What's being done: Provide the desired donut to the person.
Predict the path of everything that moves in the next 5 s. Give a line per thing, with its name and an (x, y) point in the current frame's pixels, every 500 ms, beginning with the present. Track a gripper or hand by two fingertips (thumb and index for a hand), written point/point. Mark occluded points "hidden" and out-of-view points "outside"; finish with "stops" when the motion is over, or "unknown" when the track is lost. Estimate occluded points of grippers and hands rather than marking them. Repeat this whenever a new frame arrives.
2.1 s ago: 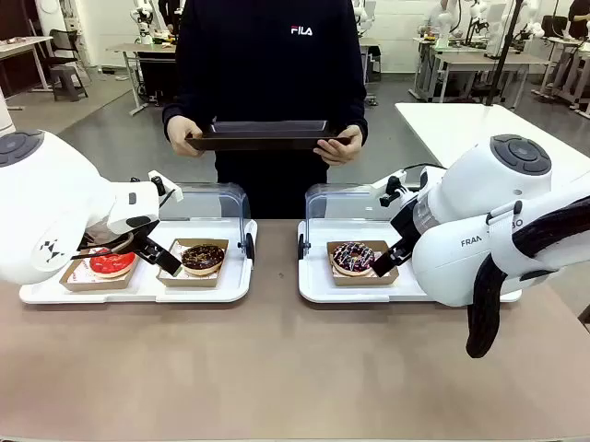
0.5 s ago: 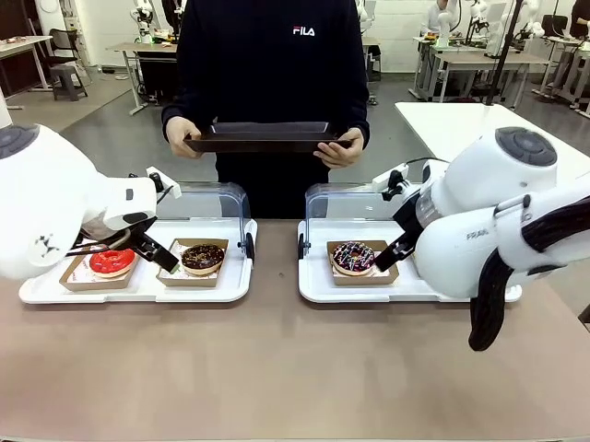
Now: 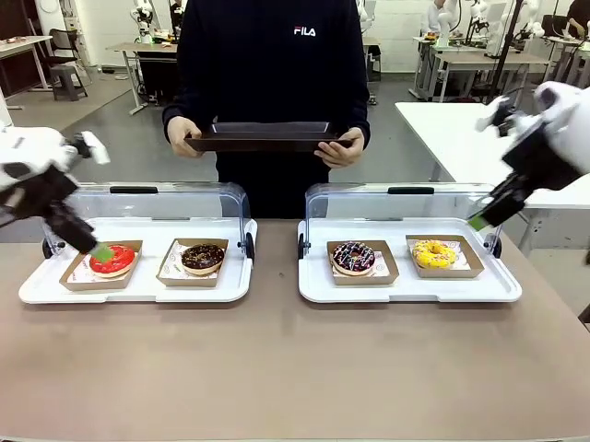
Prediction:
dark serving tray: (270, 137) (271, 137) (272, 137) (273, 138) (272, 139) (274, 139) (279, 138) (298, 134) (311, 136) (307, 136) (301, 137)
hand on the left: (199, 135)/(202, 155) (197, 137)/(206, 156) (199, 138)/(208, 157) (199, 138)/(208, 157) (197, 139)/(206, 158) (199, 140)/(209, 159) (201, 143)/(207, 162) (201, 153)/(192, 173) (201, 155)/(188, 182) stops
hand on the right: (340, 138)/(320, 145) (341, 138)/(322, 144) (342, 138)/(324, 144) (343, 139)/(324, 144) (343, 139)/(324, 146) (344, 138)/(325, 145) (347, 137)/(332, 147) (363, 136)/(361, 153) (374, 141)/(374, 157) (372, 139)/(370, 156) (369, 138)/(368, 156)
robot's left gripper: (108, 259)/(89, 236) (47, 255)/(41, 236) (29, 243)/(28, 223) (15, 230)/(17, 207) (16, 220)/(17, 198) (19, 223)/(20, 202) (17, 219)/(17, 198) (17, 219)/(17, 198) (17, 219)/(17, 198) (17, 219)/(17, 198) (46, 236)/(47, 212)
robot's right gripper: (496, 198)/(475, 225) (517, 190)/(507, 213) (533, 185)/(528, 210) (530, 179)/(526, 205) (527, 176)/(524, 202) (526, 182)/(522, 208) stops

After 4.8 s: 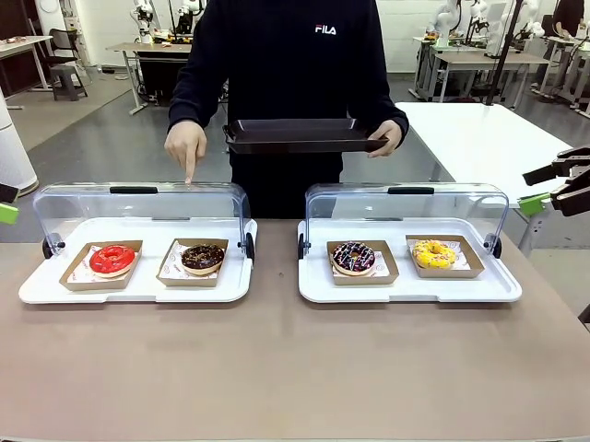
chocolate sprinkle donut in cardboard box: (194, 262) (194, 262) (194, 262) (194, 262) (194, 262) (194, 262) (194, 261) (194, 261) (193, 261) (191, 259) (183, 249)
hand on the left: (201, 156)/(188, 183) (196, 156)/(187, 182) (195, 155)/(187, 182) (194, 155)/(187, 182) (194, 155)/(187, 182) (194, 155)/(187, 182) (194, 155)/(187, 182) (195, 155)/(187, 182) (196, 155)/(187, 182) (196, 155)/(187, 182) (205, 149)/(195, 171)
robot's left gripper: (20, 220)/(20, 199) (99, 283)/(103, 253) (143, 303)/(147, 271) (163, 295)/(169, 262) (163, 291)/(171, 258) (165, 289)/(170, 265) (168, 286)/(170, 278) (170, 282)/(170, 281) (169, 283)/(169, 283) (169, 282)/(169, 281) (156, 282)/(156, 282)

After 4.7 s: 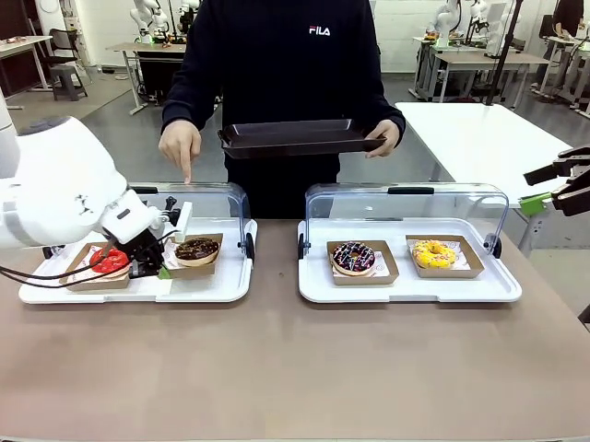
chocolate sprinkle donut in cardboard box: (189, 255) (178, 245) (158, 231) (114, 205) (115, 206) (115, 207) (115, 207) (115, 207) (115, 207) (115, 207) (156, 181)
dark serving tray: (297, 138) (293, 140) (288, 141) (280, 144) (280, 145) (279, 150) (278, 154) (279, 164) (277, 168) stops
hand on the left: (196, 155)/(187, 182) (211, 146)/(199, 164) (221, 140)/(207, 150) (215, 143)/(199, 152) (213, 144)/(198, 153) (203, 144)/(190, 154) (193, 145)/(183, 156) (191, 154)/(183, 165) (187, 156)/(180, 169) (184, 155)/(179, 170) (183, 155)/(179, 170)
hand on the right: (366, 138)/(366, 156) (362, 140)/(363, 159) (358, 139)/(362, 158) (355, 129)/(363, 146) (355, 137)/(363, 149) (359, 141)/(368, 153) (363, 145)/(373, 157) (366, 155)/(375, 168) (366, 160)/(375, 174) stops
robot's left gripper: (166, 278)/(167, 277) (156, 280)/(157, 279) (129, 255)/(129, 255) (66, 232)/(66, 231) (71, 234)/(71, 234) (71, 234)/(71, 234) (71, 234)/(71, 234) (71, 234)/(71, 234) (71, 234)/(71, 234) (71, 234)/(71, 234) (77, 225)/(77, 224)

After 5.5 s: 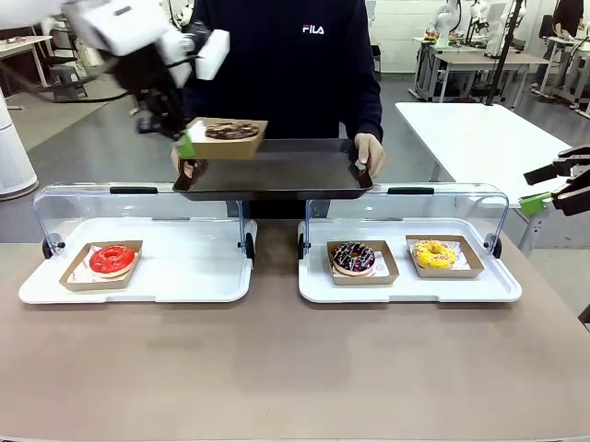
chocolate sprinkle donut in cardboard box: (225, 138) (246, 152) (238, 154) (235, 160) (234, 165) (234, 164) (234, 159) (233, 155) (238, 145) stops
dark serving tray: (274, 168) (274, 168) (274, 168) (274, 168) (274, 168) (274, 168) (273, 163) (273, 158) (277, 149) stops
hand on the left: (183, 155)/(179, 170) (183, 155)/(179, 170) (183, 155)/(179, 170) (183, 155)/(179, 170) (183, 155)/(179, 170) (183, 154)/(179, 170) (185, 151)/(181, 166) (188, 148)/(183, 162) (197, 140)/(191, 154) (202, 141)/(194, 153) (202, 146)/(192, 153)
hand on the right: (362, 162)/(372, 176) (362, 162)/(372, 176) (362, 162)/(372, 176) (362, 162)/(372, 176) (362, 162)/(372, 176) (362, 161)/(372, 175) (360, 154)/(370, 171) (358, 148)/(368, 167) (355, 138)/(363, 154) (353, 138)/(361, 154) (345, 140)/(355, 155)
robot's left gripper: (189, 153)/(190, 152) (222, 164)/(222, 163) (215, 166)/(215, 166) (211, 176)/(212, 170) (204, 180)/(209, 157) stops

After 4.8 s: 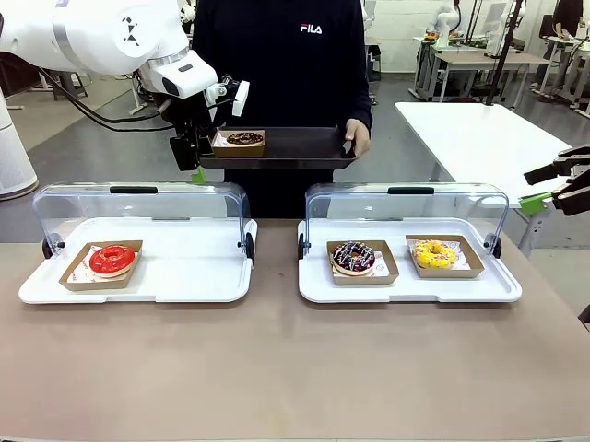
hand on the right: (348, 139)/(357, 155) (343, 143)/(354, 155) (342, 149)/(355, 157) (342, 156)/(356, 159) (342, 159)/(357, 160) (344, 159)/(359, 160) (346, 160)/(361, 161) (346, 160)/(361, 161) (359, 160)/(376, 162) (423, 156)/(454, 164) (439, 169)/(462, 184)
robot's left gripper: (200, 181)/(207, 154) (200, 181)/(207, 154) (180, 178)/(187, 154) (62, 189)/(87, 166) (40, 214)/(66, 185) (50, 213)/(68, 185) (55, 211)/(69, 185) (55, 211)/(68, 185) (56, 211)/(69, 186) (56, 212)/(69, 186) (47, 209)/(57, 183)

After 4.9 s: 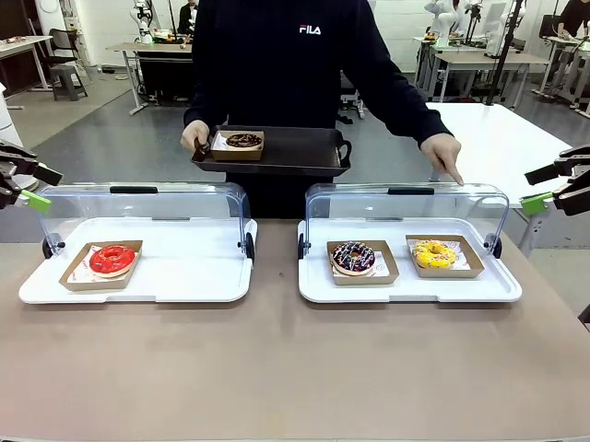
chocolate sprinkle donut in cardboard box: (238, 145) (226, 143) (214, 141) (222, 142) (232, 141) (236, 140) stops
dark serving tray: (273, 151) (261, 149) (249, 148) (258, 147) (268, 147) stops
hand on the left: (202, 143)/(194, 151) (190, 141)/(181, 150) (178, 139)/(169, 148) (187, 140)/(179, 150) (197, 138)/(189, 149) (201, 138)/(193, 148) stops
robot's right gripper: (529, 181)/(525, 207) (529, 181)/(525, 207) (529, 181)/(525, 207) (529, 181)/(525, 207) (522, 181)/(519, 209) (471, 232)/(478, 265) (480, 246)/(490, 280) (466, 246)/(476, 277) (464, 255)/(474, 284) (468, 269)/(469, 273) (469, 272)/(472, 281)

